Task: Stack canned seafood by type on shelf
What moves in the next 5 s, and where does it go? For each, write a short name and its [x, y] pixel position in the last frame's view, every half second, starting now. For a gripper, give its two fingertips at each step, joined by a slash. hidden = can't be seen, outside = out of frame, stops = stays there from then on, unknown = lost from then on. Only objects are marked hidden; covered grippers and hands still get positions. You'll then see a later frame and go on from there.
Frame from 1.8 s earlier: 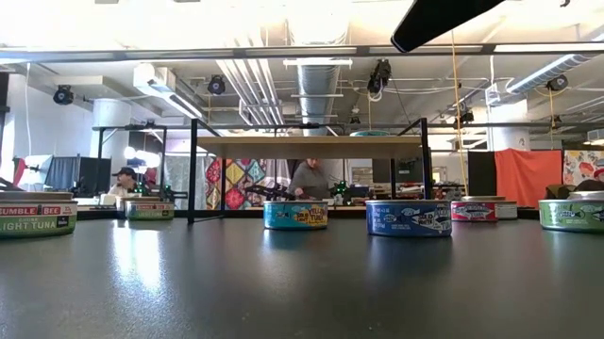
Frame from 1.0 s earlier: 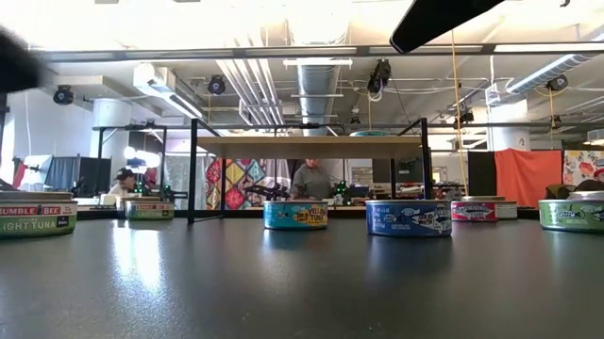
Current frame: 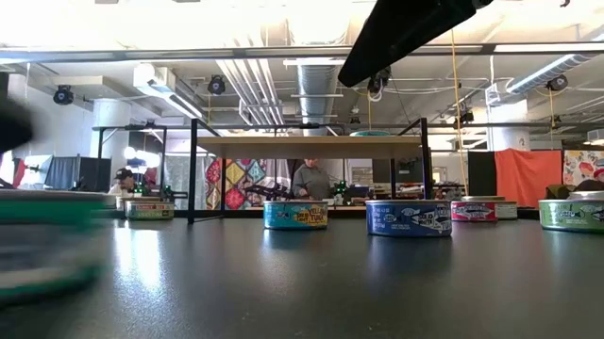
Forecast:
teal skipjack tuna can: [5, 247] [130, 239] [217, 232] [247, 227] [247, 227] [247, 227] [261, 228] [244, 229] [245, 230] [251, 226] [263, 198]
left gripper: outside outside [123, 221]/[138, 210] [166, 212]/[176, 202] [141, 210]/[163, 206] [153, 256]/[193, 232] [191, 256]/[219, 234] [210, 255]/[228, 234] [222, 256]/[235, 236] [230, 251]/[240, 232] [244, 219]/[249, 208]
right gripper: [347, 86]/[340, 78] [317, 171]/[308, 162] [301, 211]/[292, 203] [306, 184]/[300, 178] [343, 137]/[336, 132] [341, 152]/[334, 145] [331, 224]/[325, 217] [314, 236]/[309, 229] [317, 238]/[312, 231] [324, 241]/[319, 233] [347, 223]/[341, 216]

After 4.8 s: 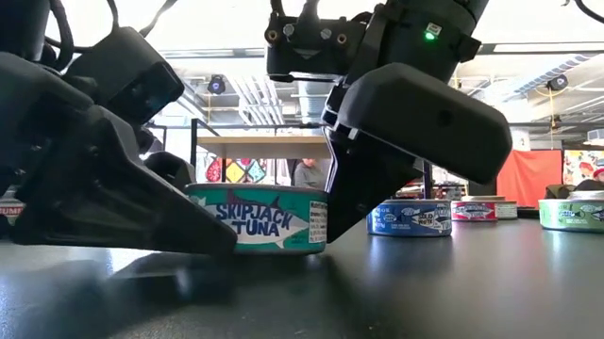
teal skipjack tuna can: [256, 219] [274, 166] [294, 105] [331, 77] [358, 88] [369, 108] [369, 117] [369, 120] stops
left gripper: [233, 243]/[243, 226] [261, 184]/[258, 181] [290, 112]/[278, 122] [331, 80]/[314, 89] [359, 92]/[339, 99] [370, 111]/[351, 116] [369, 119]/[351, 124] [368, 122]/[351, 127] stops
right gripper: [329, 242]/[324, 234] [373, 195]/[367, 189] [400, 128]/[394, 124] [413, 103]/[407, 98] [423, 105]/[418, 100] [413, 78]/[408, 74] [381, 87]/[376, 83] [372, 98]/[367, 95] [369, 106]/[365, 104] [367, 112]/[364, 110] [368, 113]/[365, 111]

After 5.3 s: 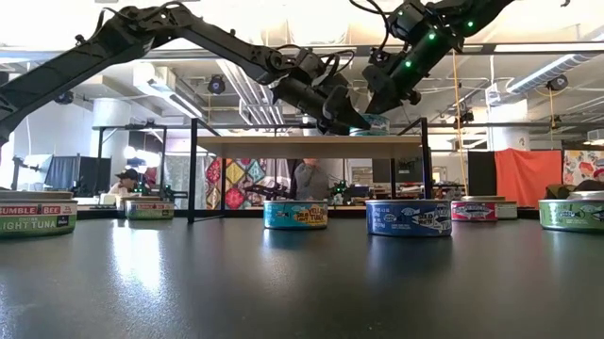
left gripper: [370, 127]/[352, 131] [369, 127]/[352, 131] [367, 126]/[351, 131] [366, 127]/[350, 131] [369, 128]/[352, 132] [371, 128]/[353, 132] [373, 128]/[353, 132] [372, 125]/[352, 130] [367, 118]/[351, 124] [365, 98]/[358, 108] [385, 76]/[376, 90]
right gripper: [369, 114]/[365, 112] [368, 114]/[365, 112] [367, 113]/[364, 111] [366, 114]/[363, 112] [366, 114]/[362, 112] [366, 114]/[362, 112] [367, 114]/[363, 112] [367, 114]/[363, 112] [366, 112]/[362, 111] [365, 99]/[362, 97] [381, 64]/[378, 61]

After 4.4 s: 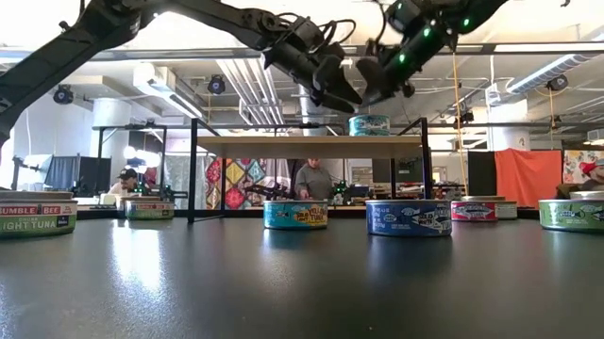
olive green albacore tuna can: [581, 216] [581, 216] [581, 216] [581, 216] [581, 216] [581, 216] [581, 216] [581, 216] [581, 216] [581, 216] [551, 220]
left gripper: [361, 103]/[354, 111] [381, 80]/[372, 94] [369, 54]/[361, 71] [336, 26]/[329, 46] [285, 0]/[277, 5] outside outside outside [156, 0]/[160, 2] [168, 0]/[189, 19] [194, 55]/[207, 67]
right gripper: [362, 106]/[359, 105] [378, 71]/[375, 68] [382, 46]/[380, 43] [379, 29]/[377, 25] [345, 9]/[343, 6] [401, 55]/[395, 50] [571, 153]/[564, 149] [580, 161]/[574, 156] [526, 169]/[518, 164] [576, 189]/[569, 186] [526, 189]/[519, 185]

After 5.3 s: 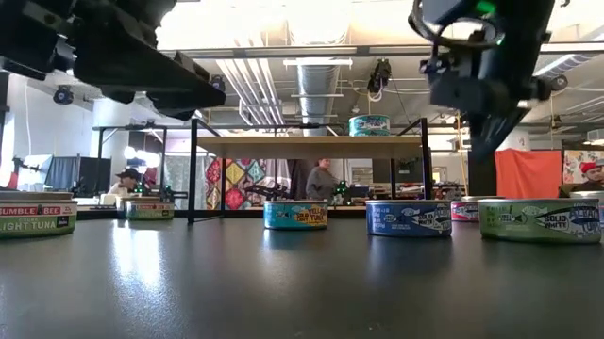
olive green albacore tuna can: [540, 221] [540, 221] [540, 221] [540, 221] [540, 221] [540, 221] [540, 221] [519, 221] [477, 223] [429, 226] [382, 228]
dark blue tuna can: [409, 218] [409, 218] [403, 214] [398, 209] [378, 218] [377, 218] [345, 218] [337, 218] stops
left gripper: [224, 98]/[215, 101] [229, 144]/[213, 142] [204, 138]/[216, 155] [179, 132]/[219, 169] [176, 123]/[223, 160] [184, 114]/[229, 156] [199, 95]/[244, 140] [250, 160]/[240, 171] [203, 203]/[211, 193] [128, 235]/[176, 210] [53, 266]/[141, 226]
right gripper: [481, 162]/[475, 158] [448, 204]/[442, 201] [457, 217]/[449, 213] [465, 230]/[457, 226] [379, 212]/[372, 207] [423, 209]/[417, 205] [476, 176]/[470, 172] [483, 198]/[475, 195] [483, 208]/[474, 204] [483, 211]/[474, 206] [484, 214]/[475, 208]

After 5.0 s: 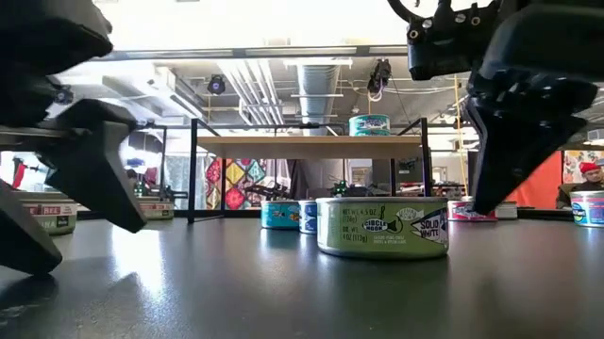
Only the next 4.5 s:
olive green albacore tuna can: [382, 228] [382, 228] [372, 229] [310, 230] [345, 229] [379, 206] [400, 226] [417, 239] [399, 201] [336, 102]
left gripper: [53, 266]/[141, 226] [72, 265]/[160, 243] [205, 261]/[232, 226] [238, 260]/[257, 221] [326, 257]/[307, 222] [370, 232]/[337, 206] [396, 247]/[358, 218] [424, 258]/[379, 228] [413, 215]/[365, 197] [340, 101]/[301, 114]
right gripper: [484, 214]/[475, 208] [469, 211]/[461, 205] [447, 250]/[441, 243] [439, 240]/[428, 233] [400, 225]/[391, 218] [394, 213]/[385, 207] [466, 233]/[455, 225] [509, 246]/[496, 237] [494, 195]/[481, 186] [454, 67]/[444, 59]

